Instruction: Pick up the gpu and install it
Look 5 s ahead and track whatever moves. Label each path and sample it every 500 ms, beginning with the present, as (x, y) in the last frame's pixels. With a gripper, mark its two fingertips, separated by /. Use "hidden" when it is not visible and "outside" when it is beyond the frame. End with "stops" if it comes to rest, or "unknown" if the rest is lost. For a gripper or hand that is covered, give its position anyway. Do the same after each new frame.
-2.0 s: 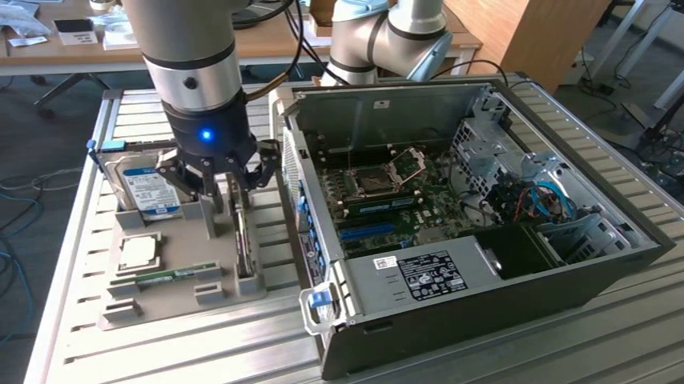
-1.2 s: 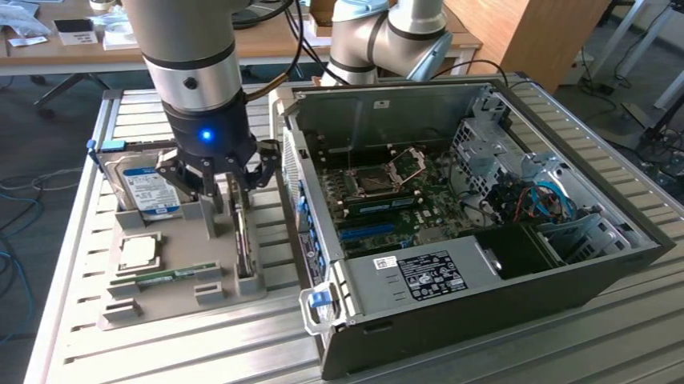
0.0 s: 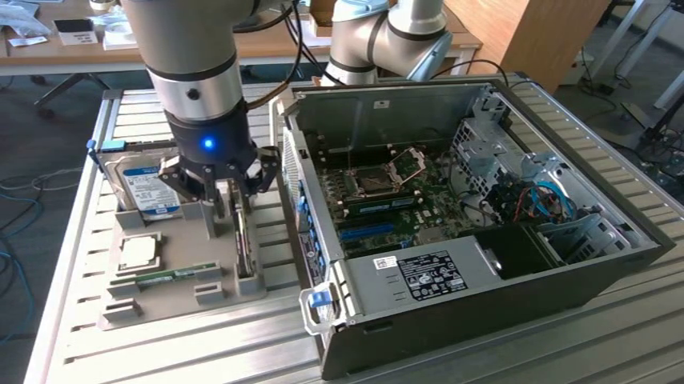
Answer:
gripper: (249, 212)/(225, 216) (249, 214)/(225, 217) (250, 216)/(225, 220) (250, 219)/(226, 223) (250, 222)/(227, 225) (251, 225)/(228, 228) (251, 227)/(228, 231) stops

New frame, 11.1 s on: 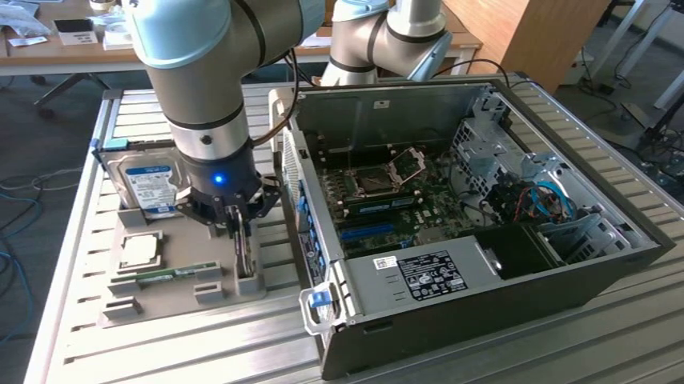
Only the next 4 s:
graphics card: (239, 224) (239, 221) (239, 218) (238, 215) (237, 210) (236, 206) (236, 201) (235, 197) (234, 192)
gripper: (248, 234)/(236, 236) (248, 233)/(236, 235) (247, 228)/(235, 230) (246, 222)/(234, 224) (246, 217)/(233, 219) (245, 211)/(232, 213) (244, 208)/(231, 210) stops

